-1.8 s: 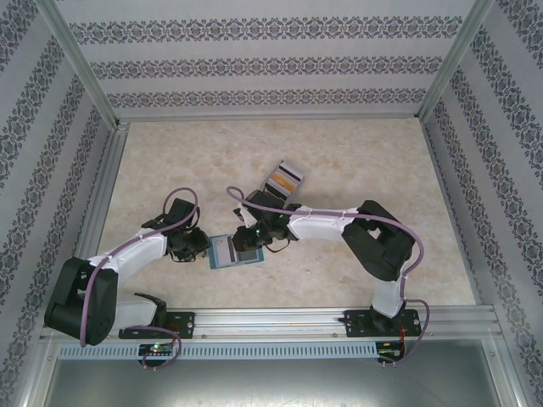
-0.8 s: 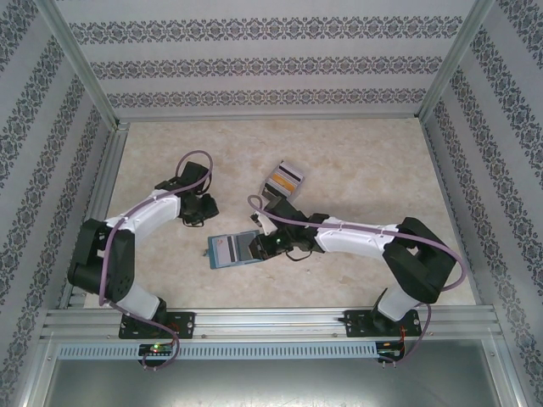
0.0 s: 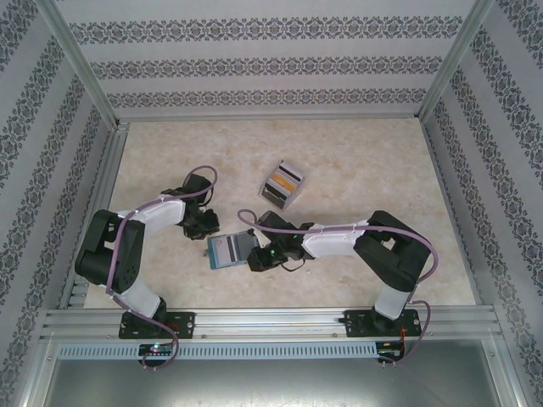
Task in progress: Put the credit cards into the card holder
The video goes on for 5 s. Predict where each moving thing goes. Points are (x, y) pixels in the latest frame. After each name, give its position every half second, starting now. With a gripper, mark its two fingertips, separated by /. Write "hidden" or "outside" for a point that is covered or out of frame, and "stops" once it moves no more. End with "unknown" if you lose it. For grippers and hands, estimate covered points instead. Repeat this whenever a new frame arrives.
blue card holder: (235, 249) (227, 246) (224, 236) (224, 231) (227, 231) stops
robot's left gripper: (210, 233)/(215, 232) (209, 245)/(210, 244) (209, 248)/(211, 246) (211, 248)/(214, 246) (218, 247)/(221, 246) (231, 250)/(234, 249) (243, 212)/(249, 210) (262, 199)/(269, 197) (266, 199)/(272, 197) stops
robot's right gripper: (251, 266)/(254, 265) (248, 242)/(251, 242) (232, 221)/(235, 221) (221, 213)/(225, 213) (227, 210)/(236, 208) (246, 186)/(256, 184) (295, 170)/(305, 171) (294, 165)/(304, 166) (292, 162)/(302, 163) (288, 165)/(297, 167) (286, 167)/(295, 168)

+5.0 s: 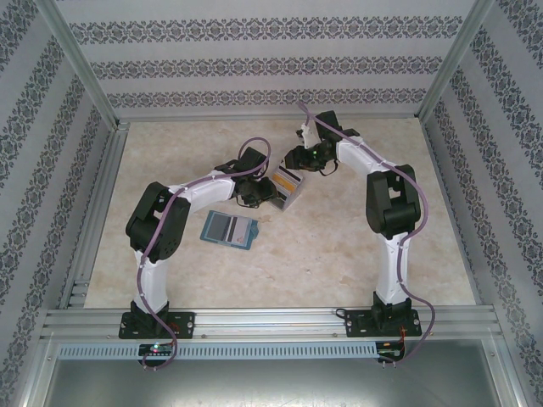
black credit card: (291, 172) (291, 172) (291, 172) (291, 172) (292, 171) (293, 167) (294, 159) (292, 159) (275, 187) (257, 215) (243, 237)
robot's left gripper: (268, 199)/(274, 197) (268, 200)/(275, 197) (269, 200)/(275, 197) (269, 199)/(276, 197) (269, 199)/(276, 197) (269, 199)/(276, 196) (270, 199)/(276, 196) (264, 197)/(270, 194) (240, 196)/(246, 193) (224, 195)/(231, 192) (222, 208)/(229, 205)
robot's right gripper: (286, 167)/(295, 168) (284, 170)/(293, 171) (282, 166)/(292, 167) (285, 167)/(292, 167) (289, 167)/(292, 167) (292, 166)/(293, 166) (295, 162)/(295, 162) (299, 148)/(300, 148) (280, 174)/(281, 174) (255, 226)/(256, 226) (247, 233)/(247, 233)

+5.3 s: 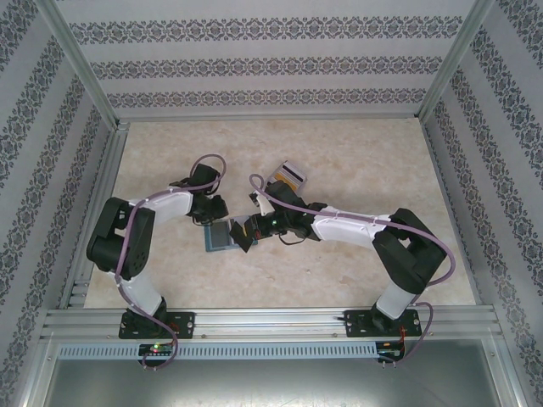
black credit card: (242, 236) (240, 234) (238, 234) (236, 233) (233, 231) (232, 229) (230, 227) (229, 227) (227, 229) (221, 232) (221, 233)
robot's left gripper: (217, 217)/(223, 214) (208, 212)/(215, 209) (202, 242)/(209, 238) stops
robot's right gripper: (245, 230)/(245, 230) (244, 227)/(245, 227) (244, 228)/(244, 228) (242, 229)/(243, 229) (239, 225)/(239, 225) (237, 224)/(238, 224) (237, 221)/(237, 221) (236, 223)/(237, 223) (233, 226)/(234, 226) (228, 230)/(230, 229) (226, 232)/(228, 232)

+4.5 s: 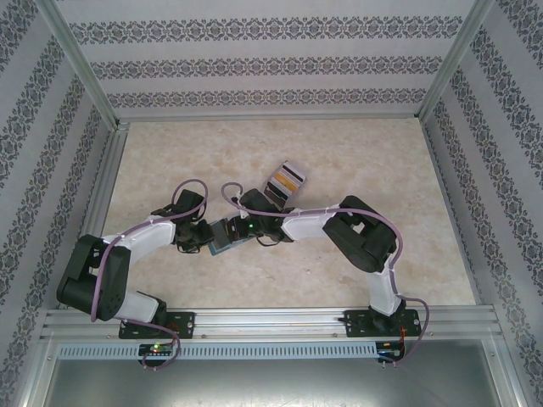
robot's left gripper: (206, 242)/(210, 240) (206, 242)/(210, 240) (206, 242)/(210, 240) (206, 242)/(210, 240) (210, 230)/(214, 228) (214, 233)/(218, 231) (217, 235)/(220, 233) (217, 234)/(220, 232) (217, 234)/(220, 232) (217, 234)/(221, 232) (205, 229)/(209, 227)
robot's right gripper: (229, 230)/(230, 229) (226, 232)/(228, 232) (223, 234)/(228, 232) (230, 224)/(236, 221) (240, 227)/(247, 225) (242, 229)/(249, 227) (241, 229)/(248, 228) (240, 226)/(247, 225) (235, 225)/(242, 224) (224, 225)/(231, 225) (221, 231)/(227, 231)

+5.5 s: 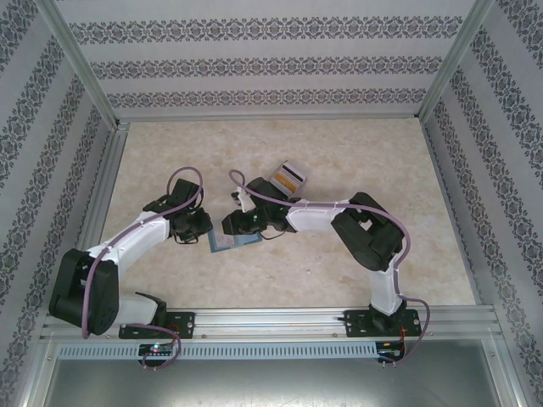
robot's left gripper: (204, 230)/(208, 227) (219, 212)/(223, 209) (240, 198)/(244, 196) (254, 194)/(258, 192) (262, 190)/(267, 187) (265, 192)/(270, 190) (270, 198)/(274, 196) stops
robot's right gripper: (223, 230)/(230, 230) (237, 210)/(245, 209) (273, 184)/(281, 183) (296, 171)/(305, 173) (293, 163)/(302, 163) (294, 162)/(303, 162) (295, 165)/(304, 165) (293, 166)/(302, 166) (286, 170)/(295, 169) stops

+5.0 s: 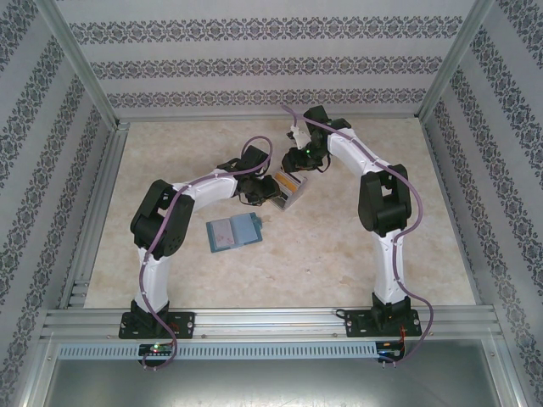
white patterned credit card: (289, 175) (290, 174) (291, 173) (293, 170) (295, 166) (294, 168) (289, 175) (282, 189) (266, 207) (246, 227) (239, 231)
robot's left gripper: (273, 197)/(278, 195) (273, 197)/(278, 195) (273, 197)/(278, 195) (273, 197)/(278, 195) (273, 197)/(278, 195) (273, 197)/(278, 195) (271, 198)/(276, 196) (260, 194)/(265, 192) (233, 215)/(239, 213) (207, 231)/(212, 228) (206, 238)/(211, 235)
robot's right gripper: (285, 171)/(294, 170) (285, 170)/(294, 169) (288, 169)/(293, 168) (290, 167)/(293, 167) (293, 159)/(293, 159) (294, 159)/(295, 159) (292, 167)/(292, 167) (289, 182)/(289, 182) (270, 206)/(270, 205) (245, 224)/(246, 224) (241, 226)/(241, 226)

